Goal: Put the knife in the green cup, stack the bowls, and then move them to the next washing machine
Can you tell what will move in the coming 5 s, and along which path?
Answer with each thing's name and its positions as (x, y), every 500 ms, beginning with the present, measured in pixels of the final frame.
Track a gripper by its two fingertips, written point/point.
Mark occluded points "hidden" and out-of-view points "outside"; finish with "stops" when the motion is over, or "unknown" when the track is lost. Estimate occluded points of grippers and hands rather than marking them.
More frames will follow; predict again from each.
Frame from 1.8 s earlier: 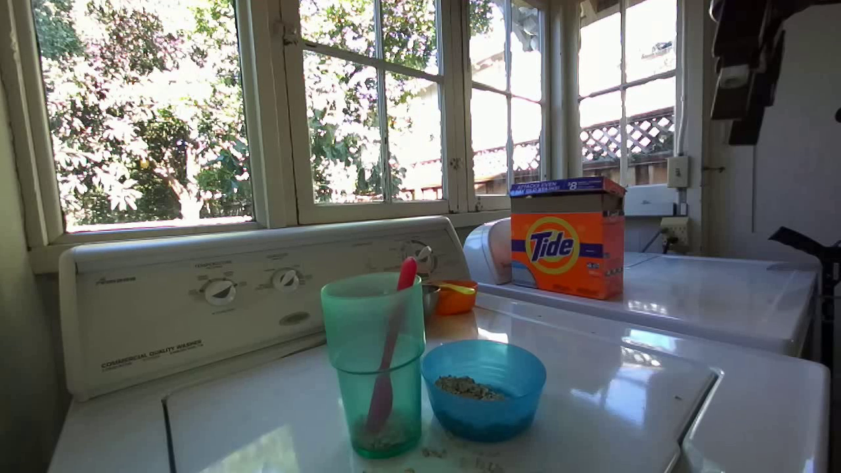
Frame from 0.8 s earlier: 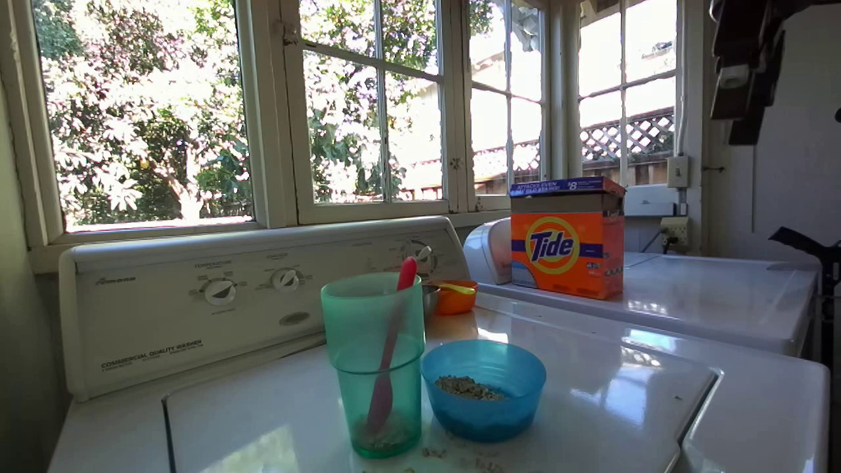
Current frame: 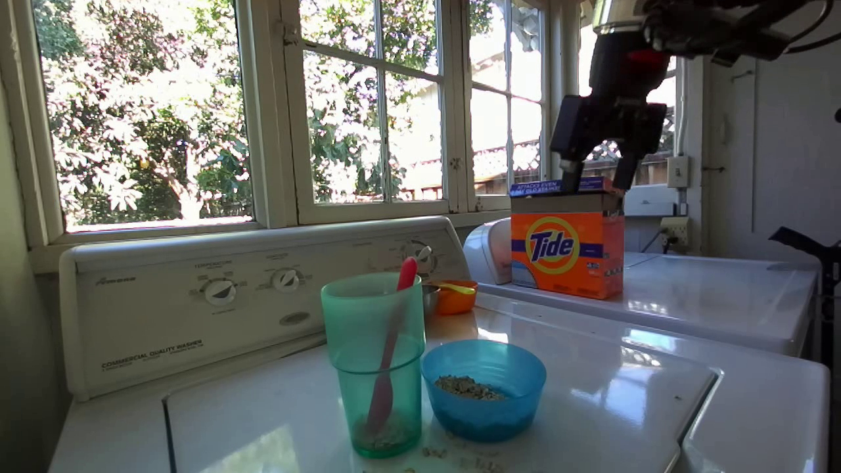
gripper: (620, 188)/(573, 192) (591, 233)/(539, 242) (577, 229)/(530, 237) (537, 254)/(502, 264) (529, 270)/(482, 279) (513, 278)/(463, 284) (504, 281)/(455, 286) (490, 281)/(443, 285) (495, 282)/(449, 283) (495, 288)/(450, 290) (488, 297)/(451, 300)

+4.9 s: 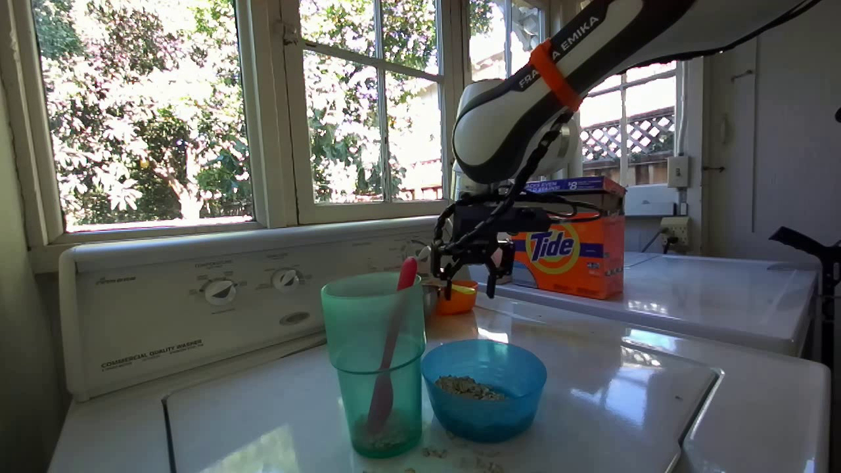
yellow plastic knife: (449, 286) (455, 287) (453, 281) (484, 234) (491, 212) (488, 196) (477, 171) (457, 118) (450, 145) (434, 202) (414, 261)
gripper: (489, 296)/(450, 299) (473, 297)/(460, 298) (471, 288)/(459, 289) (501, 242)/(488, 242) (519, 208)/(504, 206) (521, 199)/(506, 197) (522, 163)/(503, 155) (514, 75)/(492, 53) (517, 114)/(492, 91) (512, 183)/(486, 165) (464, 227)/(436, 213)

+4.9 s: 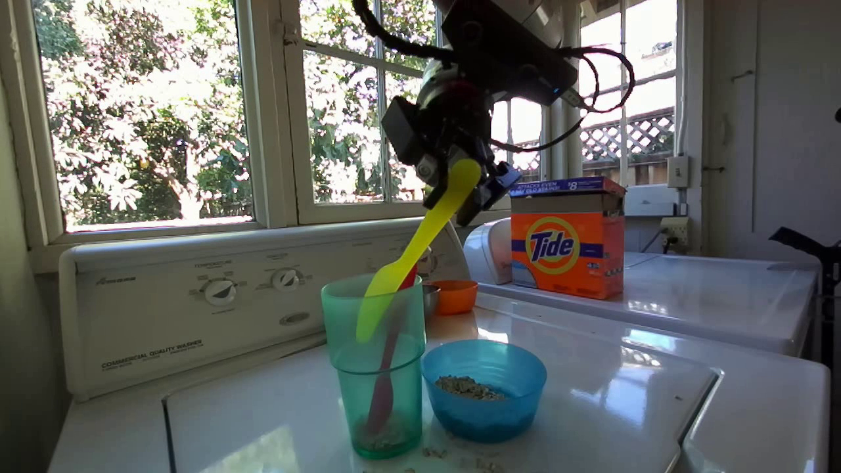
yellow plastic knife: (418, 248) (388, 337) (389, 344) stops
gripper: (471, 222)/(443, 207) (433, 251)/(385, 230) (458, 221)/(371, 176) (516, 190)/(452, 168) (511, 191)/(446, 170) (457, 266)/(398, 250) (455, 281)/(404, 268) (462, 268)/(417, 255) (469, 276)/(425, 264) (496, 279)/(455, 269) (498, 280)/(456, 273)

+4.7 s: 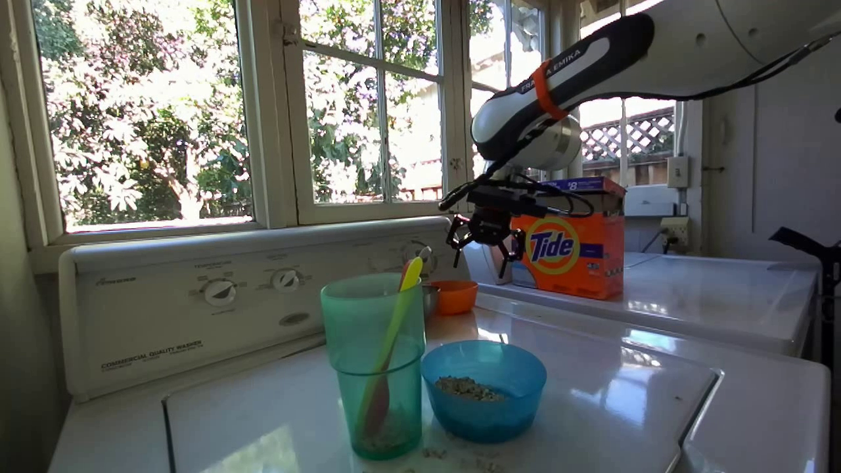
orange plastic bowl: (452, 297) (452, 297) (452, 297) (451, 284) (451, 271) (431, 261) (402, 246) (391, 254) (392, 263) (392, 277) (397, 277)
gripper: (500, 277)/(459, 268) (496, 288)/(454, 282) (490, 302)/(462, 299) (475, 299)/(472, 299) (481, 276)/(479, 276) (473, 272)/(471, 271) (431, 250)/(429, 250) (423, 259)/(421, 258) (425, 270)/(423, 270) (424, 282)/(422, 282) (435, 274)/(433, 274)

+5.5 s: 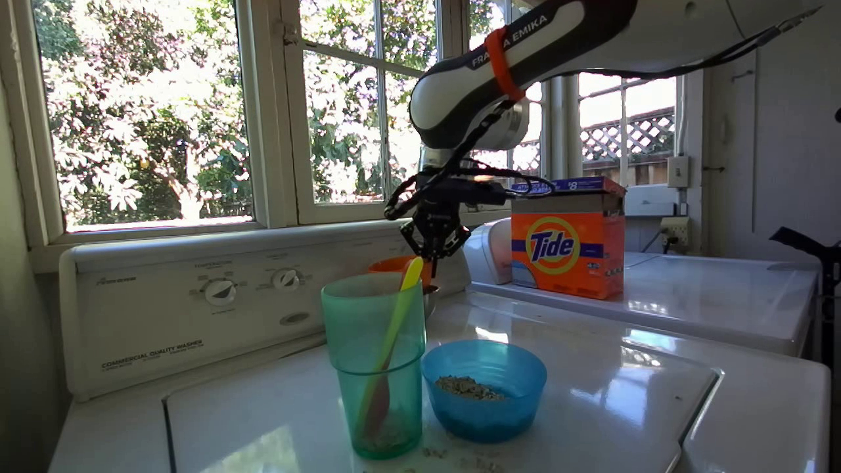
orange plastic bowl: (401, 276) (399, 278) (404, 285) (406, 289) (406, 289) (405, 288) (406, 285) (410, 272) (424, 260) (440, 250) (484, 259)
steel bowl: (409, 304) (409, 304) (409, 304) (409, 304) (409, 304) (407, 304) (407, 301) (411, 287) (426, 273) (442, 263) (488, 273)
gripper: (432, 276)/(430, 276) (430, 281)/(428, 281) (439, 280)/(420, 281) (455, 274)/(410, 275) (466, 290)/(418, 291) (453, 302)/(431, 302) (441, 300)/(438, 300) (448, 280)/(444, 279) (475, 258)/(471, 257) (476, 260)/(473, 260) (525, 264)/(522, 264)

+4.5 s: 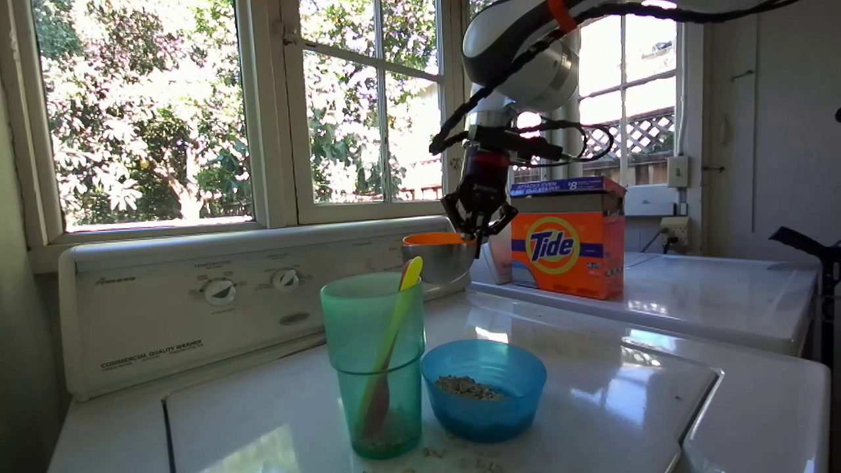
orange plastic bowl: (438, 250) (481, 258) (535, 273) (569, 290) (587, 279) (619, 272) (649, 267) (665, 271) (679, 274) stops
steel bowl: (439, 263) (485, 272) (540, 289) (571, 307) (589, 293) (620, 285) (650, 279) (668, 281) (680, 284) stops
gripper: (475, 260)/(472, 259) (520, 265)/(517, 264) (590, 269)/(587, 268) (607, 298)/(603, 298) (627, 287)/(623, 287) (677, 274)/(673, 274) (692, 273)/(688, 273) (711, 277)/(707, 277) (729, 277)/(704, 276) (729, 261)/(675, 260) (718, 225)/(662, 227)

